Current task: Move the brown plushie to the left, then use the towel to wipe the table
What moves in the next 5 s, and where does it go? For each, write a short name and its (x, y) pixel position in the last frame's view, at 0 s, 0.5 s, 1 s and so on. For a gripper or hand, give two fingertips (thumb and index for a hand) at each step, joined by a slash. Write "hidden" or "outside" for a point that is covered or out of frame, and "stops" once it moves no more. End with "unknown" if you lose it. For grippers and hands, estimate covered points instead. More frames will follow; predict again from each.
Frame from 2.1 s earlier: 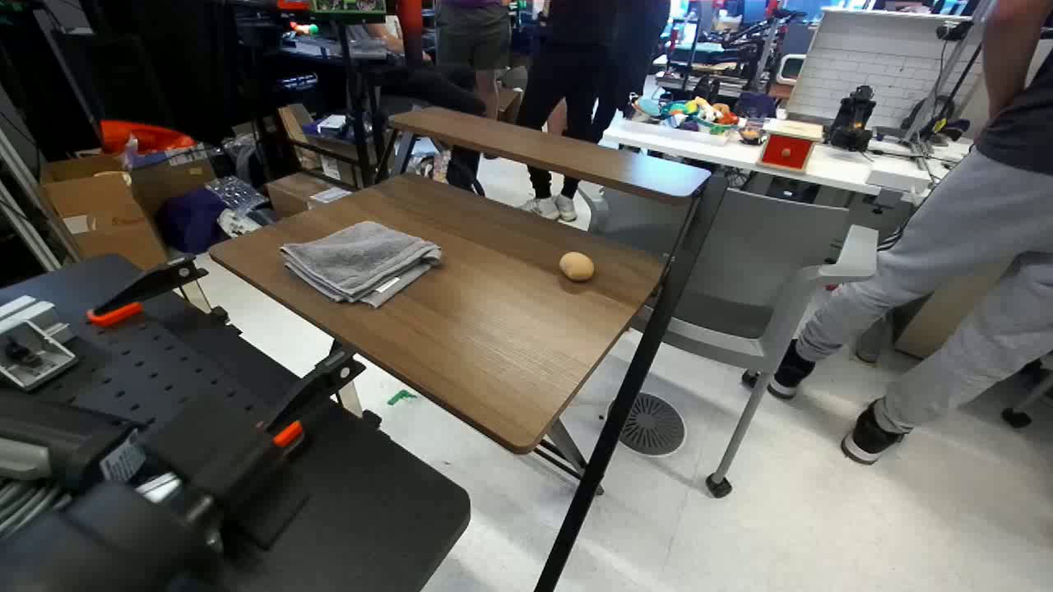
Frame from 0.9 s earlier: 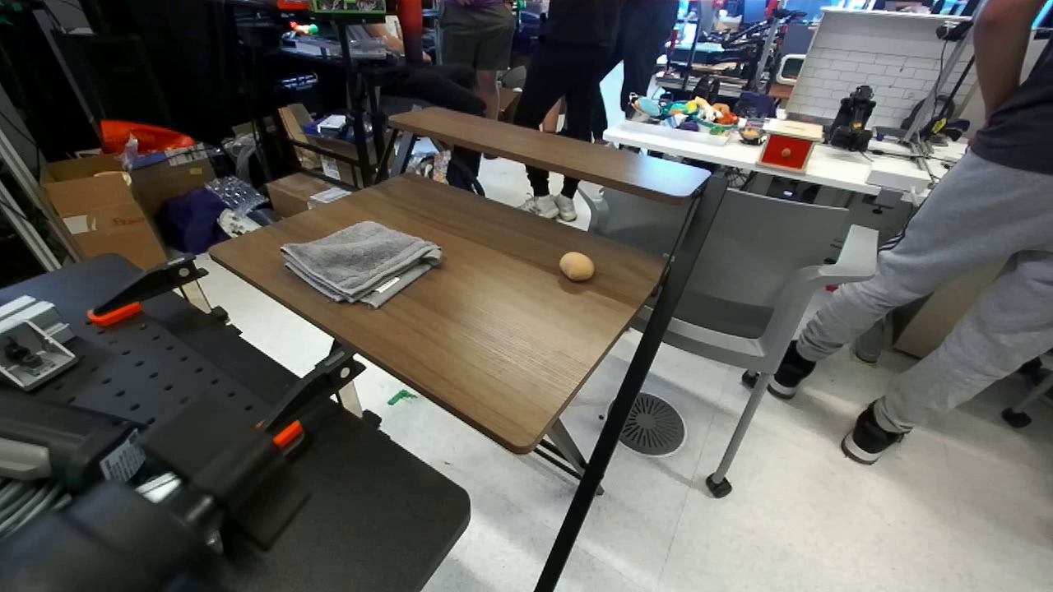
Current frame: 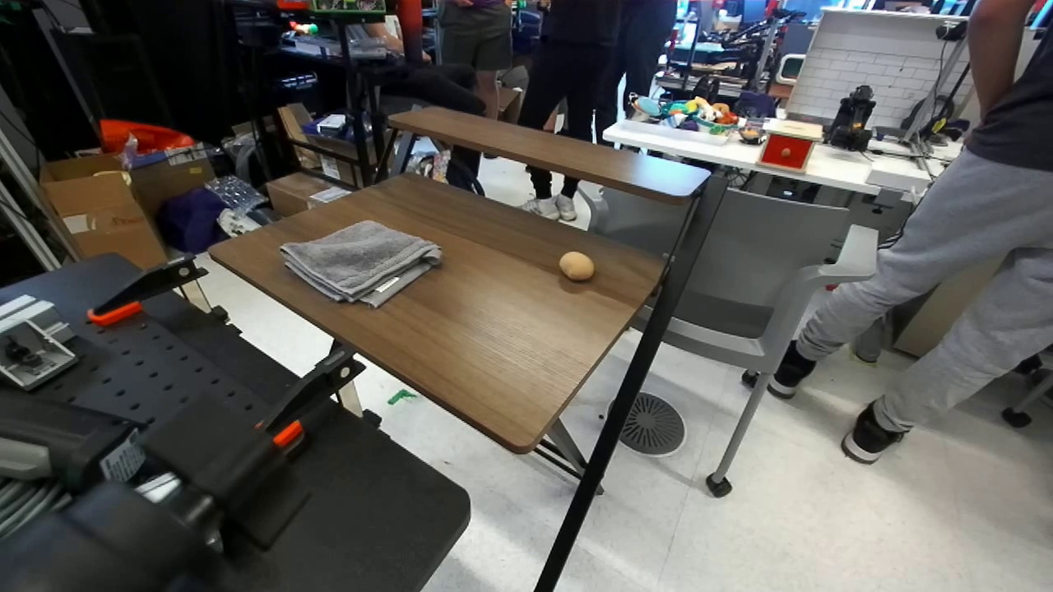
gripper: outside outside outside (467, 25)/(468, 20) outside outside (498, 25)/(470, 14) (573, 160)/(539, 132) (555, 172)/(528, 138) (589, 219)/(567, 188) (596, 279)/(578, 248)

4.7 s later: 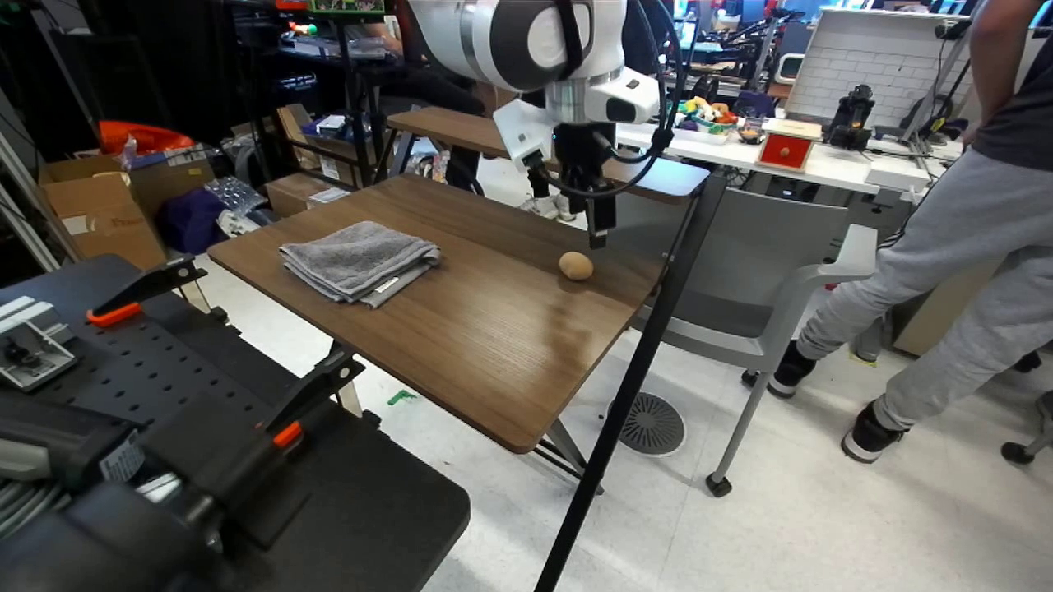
brown egg-shaped plushie: (576, 266) (576, 266) (576, 266) (577, 262) (554, 250) (481, 199) (450, 198) (446, 213) (449, 224) stops
gripper: (596, 245)/(576, 214) (592, 284)/(576, 254) (577, 270)/(563, 241) (584, 272)/(579, 260) (557, 259)/(556, 256) (478, 200)/(477, 196) (446, 201)/(444, 197) (454, 229)/(450, 210) (448, 201)/(432, 165) (400, 213)/(378, 177) (400, 224)/(377, 190)

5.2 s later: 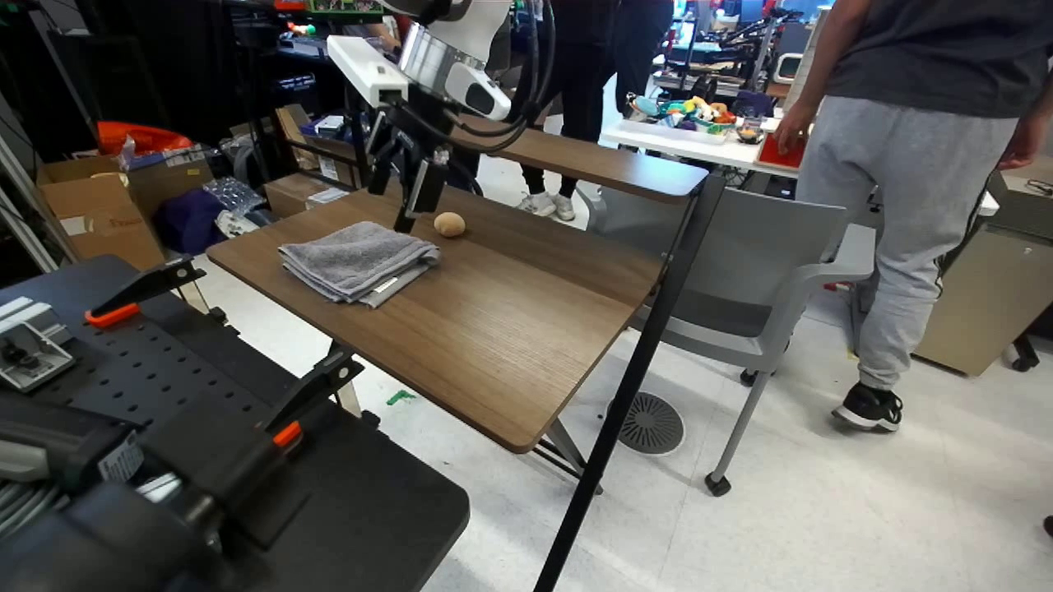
folded gray towel: (360, 261) (360, 263) (357, 253) (352, 244) (352, 243) (352, 243) (361, 249) (413, 273) (474, 298) stops
human hand: (795, 150)/(778, 151) (793, 148)/(777, 150) (791, 131)/(771, 131) (791, 123)/(770, 125) (790, 123)/(768, 125) (807, 156)/(791, 156) (857, 176)/(842, 181) (812, 161)/(792, 160) (793, 165)/(772, 165) (790, 175)/(768, 175) (790, 176)/(769, 176)
gripper: (402, 230)/(377, 196) (383, 270)/(348, 241) (371, 276)/(328, 258) (371, 247)/(327, 233) (372, 240)/(328, 227) (370, 239)/(326, 225) (370, 286)/(332, 261) (424, 315)/(393, 283) (499, 333)/(476, 292) (503, 318)/(478, 278) (497, 258)/(467, 223)

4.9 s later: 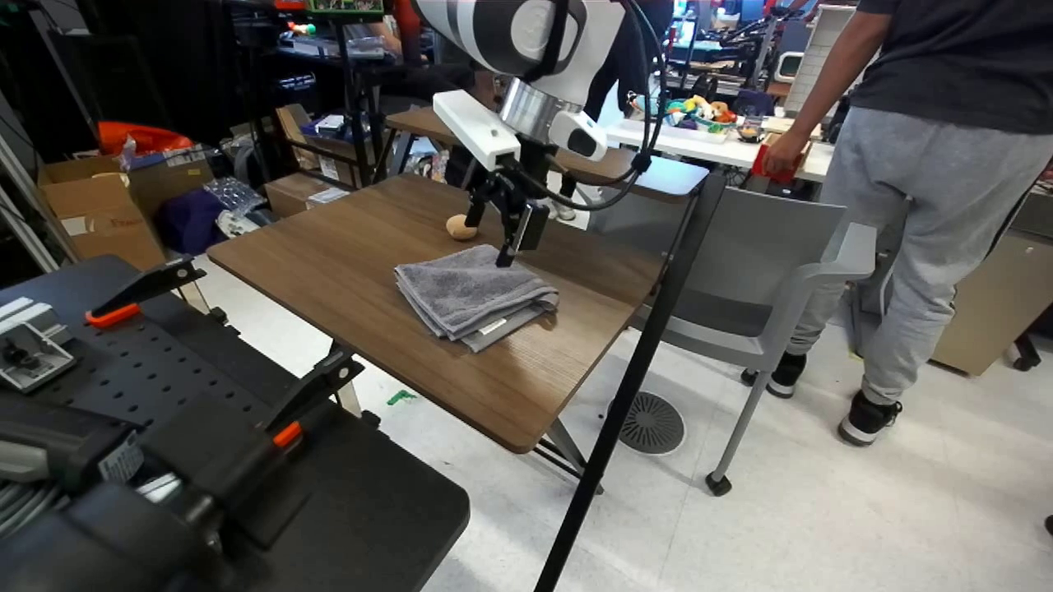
folded gray towel: (474, 298) (474, 298) (474, 298) (511, 294) (577, 292) (539, 295) (489, 313) (460, 357) (423, 365) (375, 340) (373, 310)
human hand: (790, 176)/(768, 176) (791, 176)/(769, 177) (791, 176)/(770, 178) (796, 167)/(773, 166) (797, 158)/(773, 157) (803, 138)/(770, 135) (811, 128)/(778, 126) (821, 120)/(793, 118) (856, 135)/(832, 136) (911, 172)/(893, 178) (926, 184)/(910, 192)
gripper: (502, 266)/(472, 230) (495, 290)/(466, 255) (495, 317)/(467, 282) (533, 321)/(506, 286) (606, 325)/(583, 288) (577, 321)/(550, 287) (509, 341)/(479, 307) (477, 381)/(452, 344) (460, 400)/(432, 364) (394, 363)/(360, 332) (401, 325)/(363, 302)

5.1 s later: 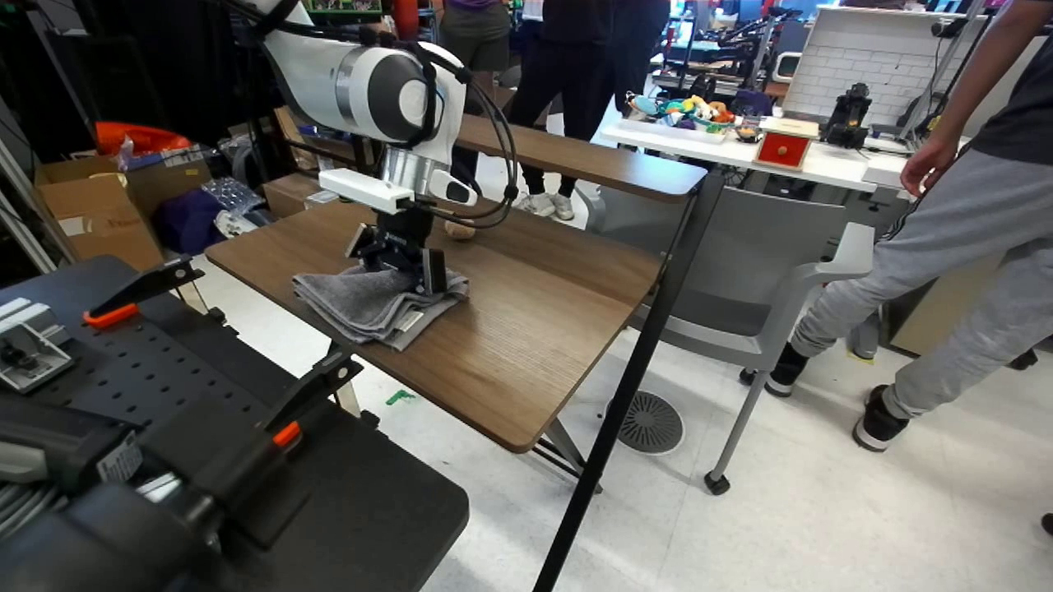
folded gray towel: (378, 301) (391, 289) (382, 279) (346, 260) (338, 235) (362, 221) (346, 238) (319, 263) (409, 295) (461, 304) (462, 293)
gripper: (410, 317)/(370, 297) (424, 303)/(380, 289) (427, 295)/(386, 279) (377, 277)/(336, 258) (366, 252)/(325, 235) (392, 235)/(354, 213) (382, 241)/(343, 212) (342, 269)/(298, 233) (439, 319)/(397, 285) (486, 314)/(444, 283) (454, 199)/(412, 166)

